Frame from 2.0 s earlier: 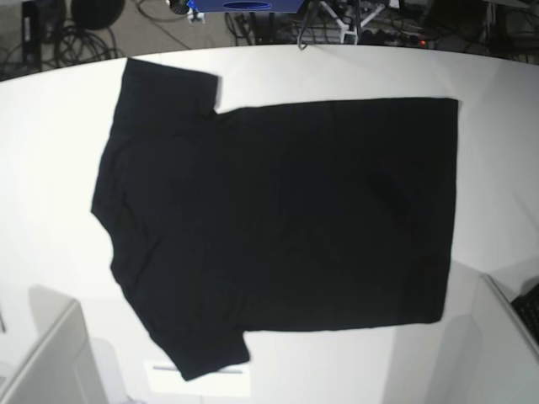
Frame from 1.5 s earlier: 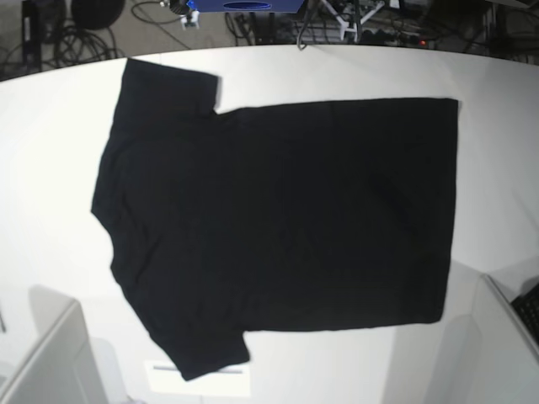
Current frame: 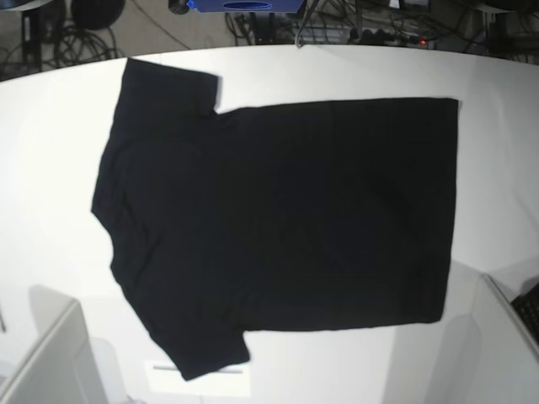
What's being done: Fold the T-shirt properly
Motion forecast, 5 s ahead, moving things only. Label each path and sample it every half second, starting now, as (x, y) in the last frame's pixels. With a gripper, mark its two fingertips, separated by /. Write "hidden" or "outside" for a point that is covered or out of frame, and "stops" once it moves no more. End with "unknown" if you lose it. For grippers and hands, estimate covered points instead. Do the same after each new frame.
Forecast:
black T-shirt: (271, 215) (271, 215) (271, 215) (271, 215) (271, 215) (271, 215) (271, 215) (271, 215) (271, 215) (271, 215) (269, 197)
left gripper: outside outside outside (89, 108)/(95, 83) (103, 97)/(113, 77) (116, 94)/(127, 77) (126, 99)/(133, 85) (132, 104)/(138, 91) (131, 105)/(136, 94) (127, 103)/(131, 94) (116, 84)/(121, 77)
right gripper: outside outside outside (430, 90)/(447, 88) (446, 102)/(478, 98) (455, 109)/(494, 103) (456, 112)/(491, 98) (456, 114)/(478, 99) (450, 118)/(459, 109) (445, 118)/(452, 114) (451, 100)/(457, 97)

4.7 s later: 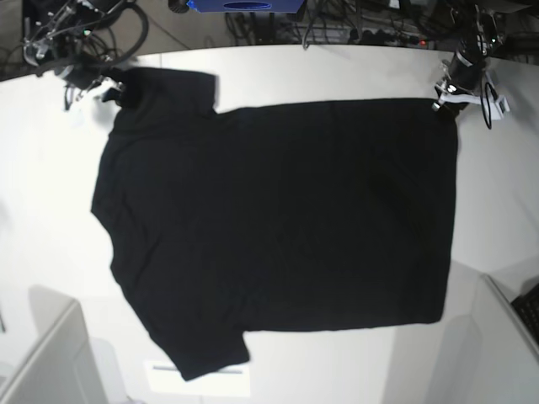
black T-shirt: (271, 215) (268, 185) (266, 179) (266, 180) (268, 187) (270, 198) (272, 209) (273, 216) (273, 221) stops
left gripper: (125, 103)/(129, 94) (111, 72)/(116, 65) (101, 80)/(107, 72) (97, 87)/(104, 78) (100, 100)/(106, 92) (104, 124)/(110, 116) (109, 148)/(115, 140) (115, 177)/(121, 170) (121, 204)/(128, 197) (126, 217)/(133, 210) (130, 230)/(137, 222)
right gripper: (445, 117)/(451, 114) (455, 89)/(461, 86) (454, 94)/(461, 93) (468, 88)/(476, 87) (480, 97)/(488, 96) (484, 125)/(491, 123) (487, 153)/(495, 151) (485, 169)/(493, 167) (481, 181)/(489, 180) (475, 189)/(483, 189) (469, 198)/(476, 197)

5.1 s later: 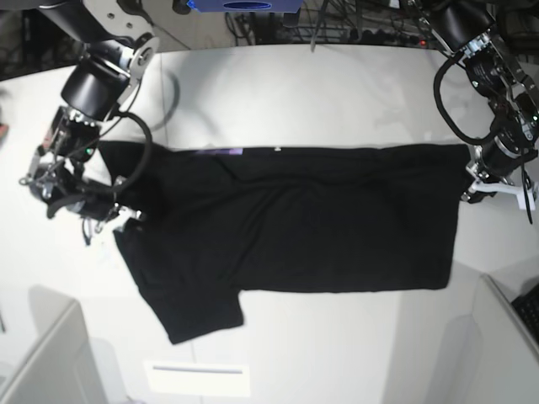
black T-shirt: (276, 224) (277, 224) (277, 224) (277, 224) (277, 224) (277, 224) (277, 224) (281, 222) (284, 220) (290, 201) (291, 177)
left gripper: (131, 232)/(138, 225) (138, 242)/(145, 235) (140, 249)/(148, 241) (117, 228)/(128, 219) (90, 161)/(101, 153) (99, 157)/(110, 148) (109, 152)/(120, 142) (111, 157)/(120, 149) (107, 159)/(113, 153) (103, 147)/(110, 140) (105, 118)/(112, 112)
right gripper: (467, 199)/(475, 199) (466, 202)/(474, 201) (464, 210)/(475, 208) (468, 219)/(490, 212) (493, 163)/(511, 150) (477, 161)/(488, 154) (461, 160)/(466, 157) (461, 160)/(467, 157) (468, 162)/(474, 160) (476, 140)/(482, 138) (475, 110)/(482, 108)

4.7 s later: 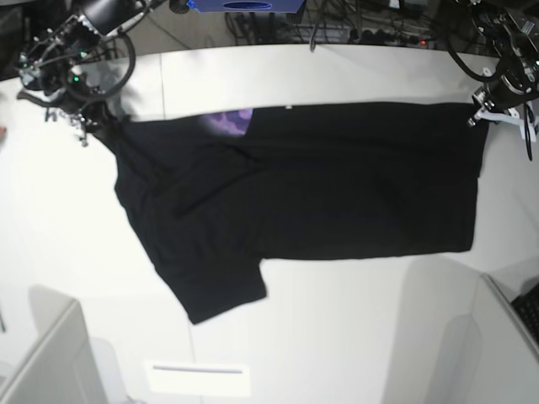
black T-shirt: (292, 191) (289, 167) (287, 147) (286, 142) stops
left gripper: (106, 136)/(113, 130) (104, 106)/(111, 100) (103, 81)/(109, 75) (101, 76)/(109, 67) (64, 120)/(75, 115) (114, 220)/(122, 210) (147, 252)/(158, 240) (163, 257)/(174, 245) (166, 251)/(177, 240) (169, 245)/(179, 235) (170, 241)/(180, 232)
right gripper: (475, 122)/(482, 120) (475, 102)/(482, 100) (475, 86)/(483, 84) (476, 83)/(488, 85) (519, 89)/(528, 99) (514, 129)/(525, 132) (511, 136)/(524, 137) (507, 145)/(520, 147) (496, 173)/(510, 177) (484, 200)/(499, 206) (468, 221)/(482, 231)

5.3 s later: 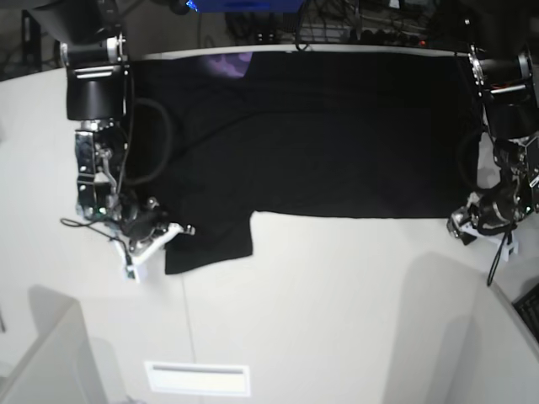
black T-shirt: (286, 142) (286, 142) (286, 142) (286, 141) (286, 141) (287, 137) (288, 130) (288, 122) (289, 113) (290, 105) (290, 103)
left gripper: (169, 241)/(179, 231) (169, 241)/(179, 231) (168, 241)/(178, 231) (158, 241)/(168, 231) (149, 241)/(158, 231) (141, 227)/(150, 216) (131, 208)/(140, 197) (129, 177)/(138, 165) (132, 139)/(142, 127) (135, 110)/(145, 98) (132, 106)/(142, 95)
right gripper: (453, 227)/(467, 242) (457, 227)/(472, 242) (461, 222)/(467, 228) (463, 217)/(470, 223) (465, 212)/(472, 217) (475, 200)/(483, 207) (477, 179)/(486, 187) (474, 148)/(483, 156) (477, 122)/(486, 131) (477, 101)/(486, 109) (477, 98)/(486, 106)

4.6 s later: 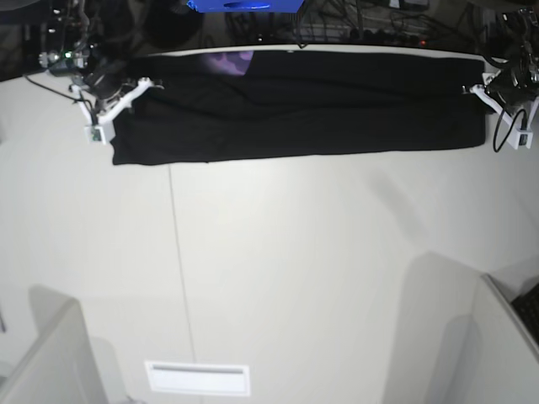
black T-shirt: (290, 104) (290, 103) (290, 101) (290, 102) (286, 114) (281, 132) (278, 141) (278, 136) (278, 136) (278, 137) (284, 136)
left gripper: (135, 108)/(145, 96) (131, 106)/(142, 95) (128, 104)/(139, 94) (108, 111)/(123, 98) (110, 127)/(124, 115) (121, 147)/(131, 137) (125, 164)/(133, 156) (116, 171)/(125, 165) (118, 168)/(127, 162) (120, 165)/(128, 158) (119, 164)/(127, 157)
right gripper: (477, 98)/(486, 107) (477, 98)/(486, 106) (477, 97)/(487, 105) (502, 120)/(515, 118) (484, 130)/(497, 128) (451, 134)/(462, 138) (444, 133)/(452, 140) (481, 123)/(491, 128) (476, 118)/(492, 120) (461, 122)/(471, 132) (463, 130)/(471, 137)

